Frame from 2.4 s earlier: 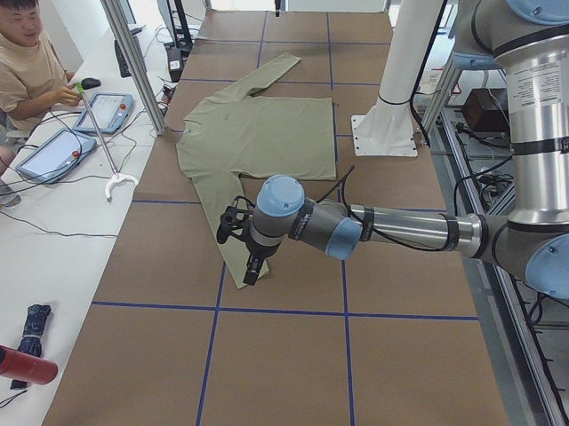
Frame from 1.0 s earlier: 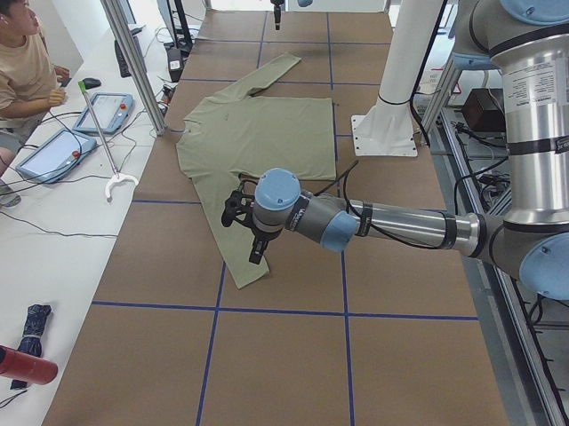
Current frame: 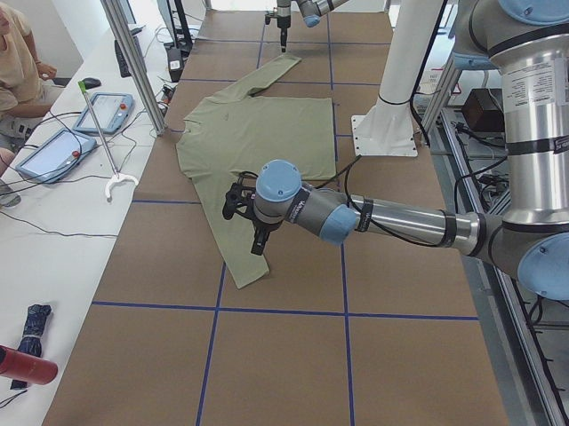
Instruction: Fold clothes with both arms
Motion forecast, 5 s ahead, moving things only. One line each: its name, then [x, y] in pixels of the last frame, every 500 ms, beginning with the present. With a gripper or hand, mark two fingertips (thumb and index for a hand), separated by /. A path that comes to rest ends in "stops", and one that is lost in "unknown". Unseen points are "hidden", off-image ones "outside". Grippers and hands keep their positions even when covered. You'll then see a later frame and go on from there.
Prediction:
hand on the right: [48, 75]/[54, 76] [53, 78]/[59, 78] [57, 80]/[65, 79] [62, 82]/[70, 81] [59, 81]/[67, 79] [57, 79]/[65, 77] outside outside outside outside outside
robot's right gripper: [284, 53]/[285, 48] [285, 54]/[286, 49] [286, 55]/[287, 50] [286, 56]/[287, 52] [287, 56]/[287, 53] [287, 55]/[287, 55] [281, 52]/[281, 52] [265, 56]/[265, 55] [268, 83]/[268, 83] [260, 117]/[260, 117] [251, 133]/[252, 131]

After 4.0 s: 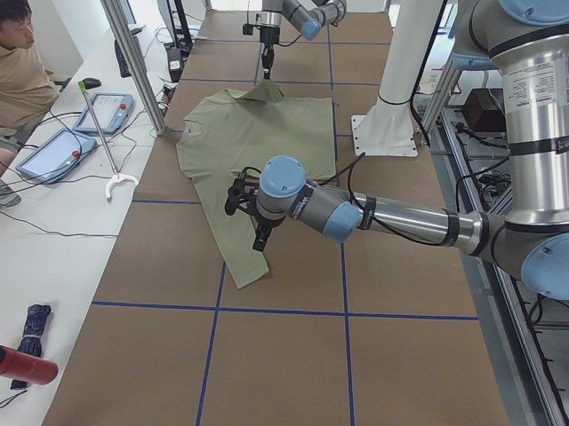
hand on the left: outside outside outside outside outside outside [32, 132]/[37, 140] [31, 131]/[35, 140] [30, 130]/[29, 140] [29, 128]/[24, 139] [35, 121]/[33, 131]
robot's left gripper: [259, 243]/[268, 215] [259, 243]/[268, 215] [258, 244]/[267, 215] [244, 253]/[255, 225] [231, 262]/[242, 235] [229, 270]/[238, 245] [235, 280]/[242, 258] [238, 288]/[245, 268] [240, 286]/[244, 272] [240, 269]/[240, 268] [243, 215]/[244, 214]
robot's right gripper: [267, 80]/[267, 80] [261, 115]/[261, 115] [252, 131]/[252, 131] [248, 133]/[254, 128] [245, 100]/[253, 96] [244, 74]/[250, 71] [247, 62]/[253, 59] [248, 60]/[253, 58] [248, 59]/[254, 57] [248, 59]/[254, 56] [249, 49]/[254, 47]

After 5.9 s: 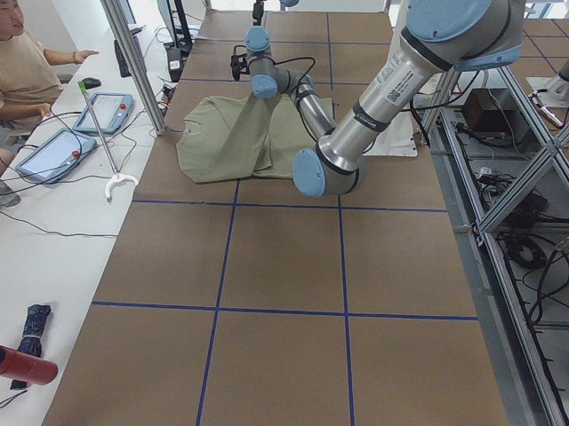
robot's left gripper: [262, 89]/[262, 88] [261, 82]/[261, 80] [266, 87]/[265, 75] [270, 100]/[270, 82] [271, 123]/[273, 105] [275, 133]/[275, 113] [278, 134]/[278, 113] [279, 137]/[279, 116] [280, 138]/[280, 117] stops
robot's right gripper: [256, 29]/[259, 27] [257, 29]/[260, 26] [257, 30]/[260, 28] [266, 50]/[270, 46] [292, 78]/[298, 74] [312, 95]/[319, 90] [323, 101]/[330, 96] [324, 102]/[331, 96] [324, 102]/[330, 97] stops

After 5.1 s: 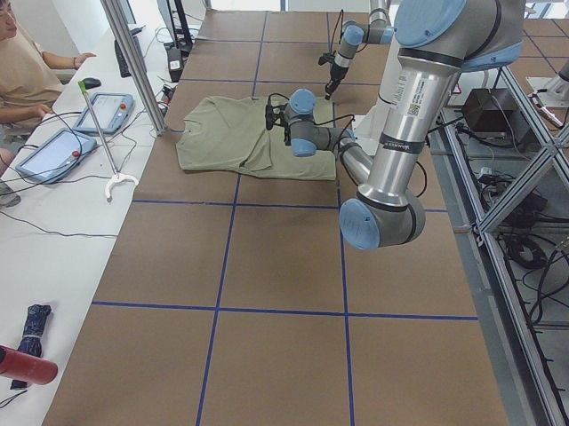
olive green long-sleeved shirt: [256, 138] [256, 138] [256, 138] [256, 138] [256, 138] [256, 138] [261, 135] [267, 132] [273, 130] [267, 131] [255, 134]
robot's left gripper: [287, 141]/[286, 120] [316, 160]/[311, 141] [329, 174]/[323, 157] [330, 179]/[324, 163] [331, 181]/[325, 167] [330, 177]/[328, 174] [333, 167]/[332, 166] [343, 156]/[343, 156] [351, 143]/[351, 143] [333, 137]/[333, 136] [284, 139]/[284, 138]
robot's right gripper: [327, 99]/[327, 99] [327, 97]/[328, 97] [327, 97]/[327, 97] [326, 96]/[327, 96] [326, 96]/[327, 96] [326, 96]/[327, 95] [329, 92]/[329, 92] [339, 89]/[339, 88] [341, 82]/[341, 81] [322, 78]/[322, 77] [285, 78]/[285, 78]

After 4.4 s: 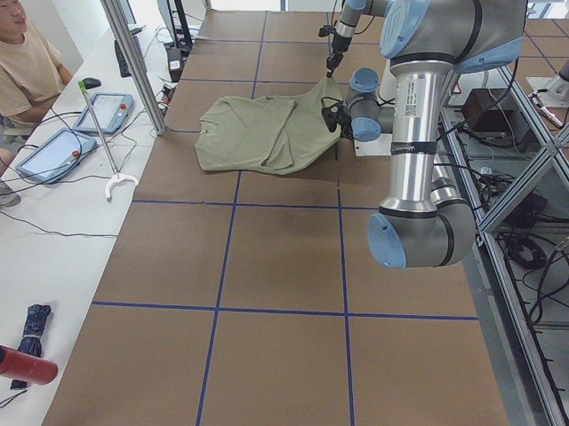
olive green long-sleeved shirt: [269, 130] [258, 134] [251, 134] [245, 135] stops
robot's left gripper: [342, 136]/[341, 136] [296, 138]/[296, 137] [249, 143]/[249, 142] [225, 152]/[225, 151] [217, 157]/[217, 156] [213, 160]/[213, 159] [211, 164]/[210, 157] [211, 158]/[210, 150] stops
robot's right gripper: [328, 78]/[329, 78] [294, 78]/[295, 78] [257, 78]/[258, 77] [237, 83]/[237, 83] [226, 85]/[227, 85] [223, 87]/[224, 86] [221, 87]/[226, 83] [244, 78]/[251, 75] [264, 90]/[272, 85] [268, 96]/[276, 91] [270, 97]/[276, 94]

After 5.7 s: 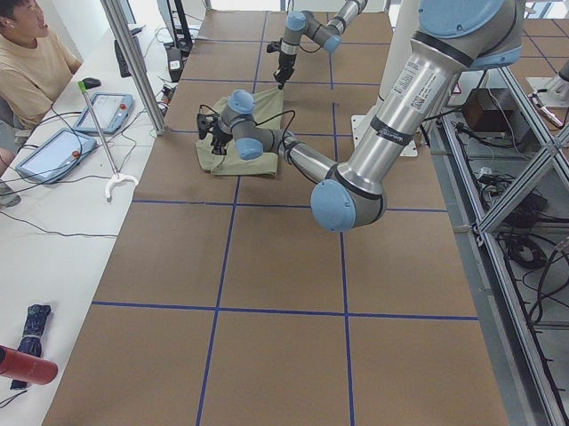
olive green long-sleeved shirt: [243, 133] [269, 122] [296, 111] [303, 108] [303, 108] [303, 108] [303, 108] [295, 111] [280, 117] [264, 123] [254, 127]
robot's left gripper: [214, 153]/[213, 146] [232, 137]/[231, 129] [257, 130]/[255, 120] [290, 132]/[285, 122] [305, 145]/[298, 133] [303, 148]/[296, 137] [300, 150]/[294, 141] [283, 147]/[282, 146] [236, 151]/[236, 150] [202, 142]/[201, 141] [192, 142]/[192, 141]
robot's right gripper: [281, 90]/[281, 89] [323, 76]/[323, 76] [360, 77]/[362, 74] [341, 77]/[350, 69] [301, 70]/[312, 66] [295, 70]/[307, 67] [295, 71]/[307, 67] [295, 70]/[307, 66] [293, 70]/[305, 67] [290, 72]/[302, 70] [290, 80]/[301, 76]

